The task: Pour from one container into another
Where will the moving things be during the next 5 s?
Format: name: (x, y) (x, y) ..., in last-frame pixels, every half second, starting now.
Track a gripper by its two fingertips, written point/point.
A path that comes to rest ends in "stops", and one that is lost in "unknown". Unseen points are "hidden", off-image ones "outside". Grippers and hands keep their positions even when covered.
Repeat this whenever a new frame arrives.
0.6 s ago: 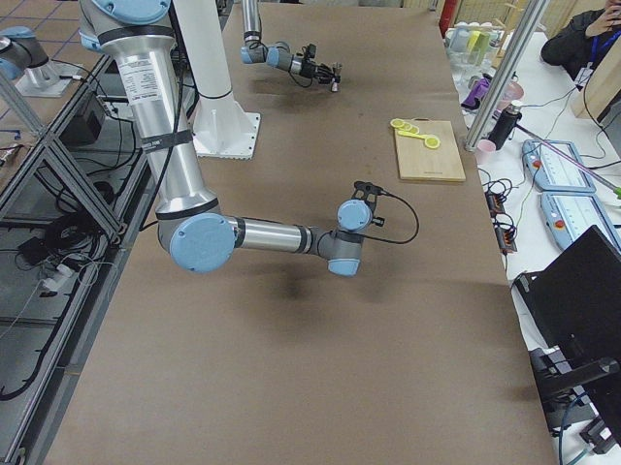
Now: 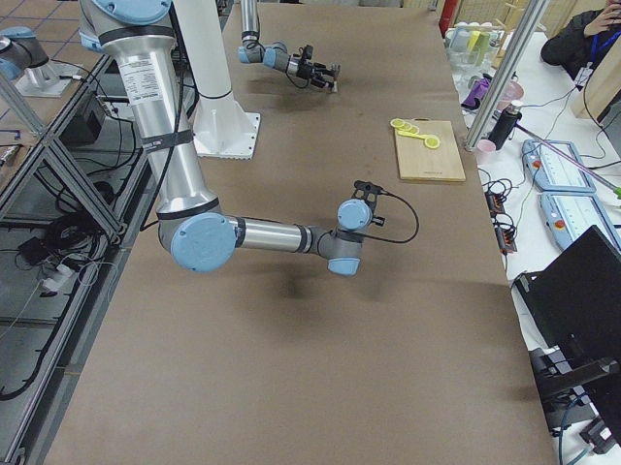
robot's left gripper: (334, 76)/(333, 87) (329, 69)/(327, 80) (329, 62)/(326, 72) (331, 50)/(327, 61) (348, 45)/(343, 58) (362, 43)/(356, 57) (375, 42)/(369, 56) (385, 36)/(380, 48) (378, 23)/(379, 31) (356, 11)/(358, 17) outside/(340, 6)
robot's right gripper: (360, 214)/(373, 218) (359, 214)/(373, 218) (358, 213)/(374, 218) (356, 210)/(377, 216) (359, 202)/(384, 209) (376, 187)/(400, 196) (411, 176)/(436, 188) (433, 185)/(458, 202) (430, 208)/(450, 231) (417, 214)/(431, 240) (401, 230)/(412, 258)

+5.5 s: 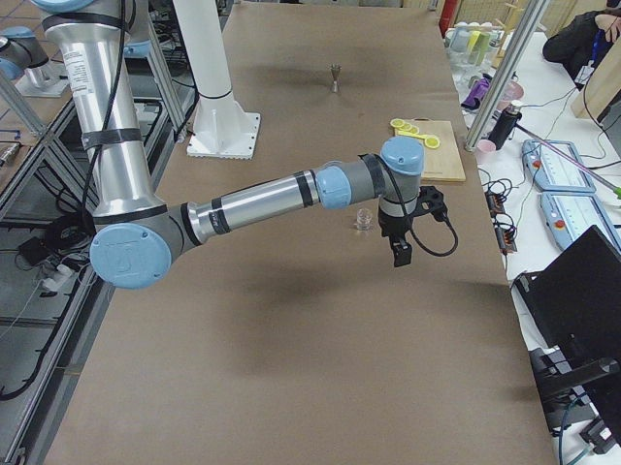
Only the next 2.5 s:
robot's right gripper: (386, 237)/(398, 265) (351, 254)/(358, 284) (331, 270)/(338, 300) (331, 271)/(338, 302) (331, 274)/(338, 305) (331, 275)/(335, 307)

